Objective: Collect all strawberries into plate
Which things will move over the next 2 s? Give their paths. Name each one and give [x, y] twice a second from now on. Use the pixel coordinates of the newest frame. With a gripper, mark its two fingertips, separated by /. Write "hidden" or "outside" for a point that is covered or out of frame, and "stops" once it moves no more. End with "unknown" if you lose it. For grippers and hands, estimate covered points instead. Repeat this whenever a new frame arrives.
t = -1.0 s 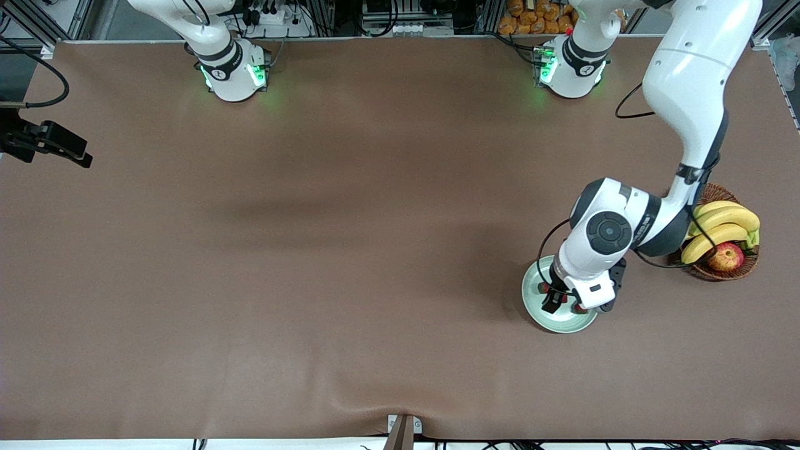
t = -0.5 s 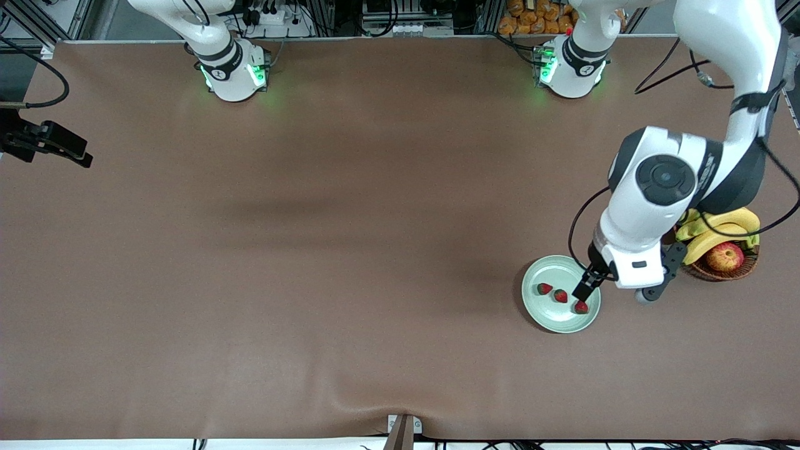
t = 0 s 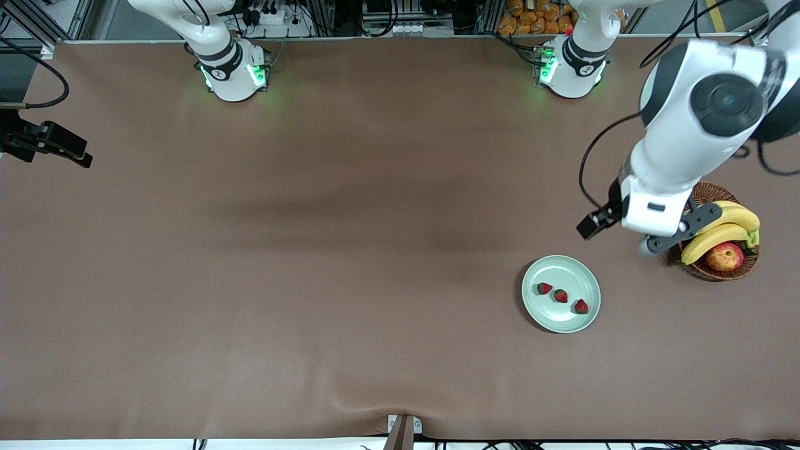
robot's left gripper: [588, 236]/[625, 214] [637, 178]/[684, 164] [645, 154]/[699, 152] [647, 143]/[702, 146] [644, 144]/[699, 147]

